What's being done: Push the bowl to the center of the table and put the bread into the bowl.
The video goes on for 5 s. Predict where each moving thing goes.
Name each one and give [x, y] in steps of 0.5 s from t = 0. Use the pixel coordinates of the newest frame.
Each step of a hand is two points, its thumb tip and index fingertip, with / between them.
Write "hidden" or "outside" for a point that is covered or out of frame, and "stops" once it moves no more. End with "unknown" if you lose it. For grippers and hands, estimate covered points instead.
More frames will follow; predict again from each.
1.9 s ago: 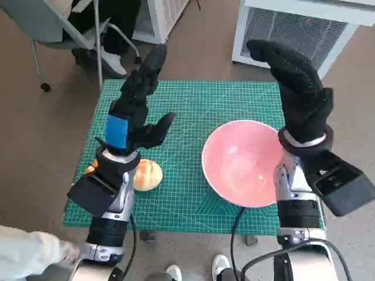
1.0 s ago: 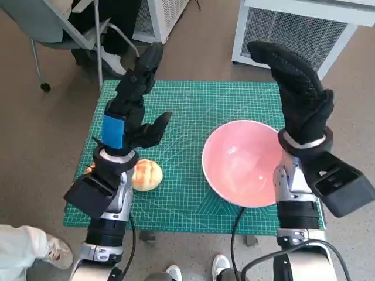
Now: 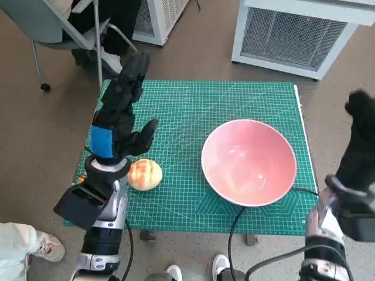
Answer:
pink bowl: [249, 163] [249, 163] [249, 163] [242, 157] [229, 146] [223, 143] [220, 142] [217, 140] stops
left robot hand: [156, 121]/[144, 54] [155, 125]/[144, 60] [157, 125]/[149, 63] [151, 124]/[143, 60] [148, 127]/[138, 63] [128, 134]/[120, 72] [104, 142]/[99, 83] [80, 150]/[79, 94] [82, 172]/[85, 119] [105, 183]/[99, 135] [118, 174]/[102, 133]
right robot hand: outside [366, 167]/[329, 135] [337, 159]/[302, 138] [321, 136]/[286, 121] [311, 117]/[275, 102] [316, 102]/[276, 84] [325, 89]/[280, 64] [334, 76]/[284, 45] [350, 105]/[280, 46] [352, 113]/[277, 51] [354, 115]/[279, 55]

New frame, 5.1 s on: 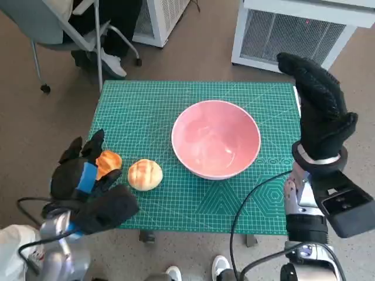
long ridged bread roll: [101, 173] [101, 173] [100, 172] [100, 160] [99, 139] [98, 119] [153, 92] [200, 96] [208, 126] [217, 143] [224, 146]
left robot hand: [120, 172]/[102, 131] [119, 172]/[99, 136] [117, 177]/[100, 145] [116, 167]/[102, 136] [117, 149]/[103, 115] [117, 130]/[104, 94] [167, 111]/[170, 71] [203, 116]/[223, 83] [201, 139]/[229, 111] [193, 148]/[228, 111] [158, 157]/[187, 109]
right robot hand: [355, 115]/[279, 56] [354, 114]/[278, 56] [354, 115]/[276, 58] [354, 116]/[275, 59] [355, 115]/[275, 59] [356, 115]/[275, 60] [356, 116]/[276, 60] [356, 118]/[276, 61] [352, 123]/[276, 66] [350, 125]/[276, 68] [349, 127]/[275, 70]

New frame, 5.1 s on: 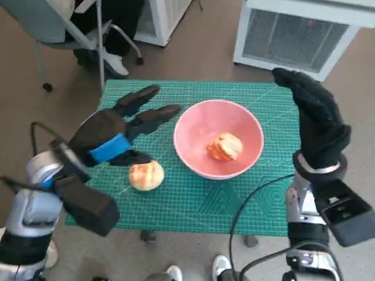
long ridged bread roll: [225, 147] [227, 157] stops
round bread bun: [145, 175] [145, 175] [145, 175] [146, 174] [145, 165] [143, 137] [170, 105] [211, 109] [205, 127] stops
left robot hand: [151, 159]/[179, 108] [127, 176]/[154, 128] [135, 188]/[160, 144] [141, 192]/[169, 159] [143, 181]/[168, 160] [145, 155]/[168, 133] [171, 127]/[198, 107] [207, 129]/[236, 115] [198, 143]/[232, 118] [201, 131]/[225, 77] [203, 111]/[208, 33]
right robot hand: [349, 127]/[275, 71] [346, 126]/[272, 71] [342, 122]/[269, 69] [342, 122]/[268, 69] [346, 122]/[271, 68] [348, 122]/[272, 67] [347, 121]/[270, 67] [343, 117]/[265, 63] [343, 117]/[266, 62] [346, 115]/[268, 58] [350, 111]/[269, 53]

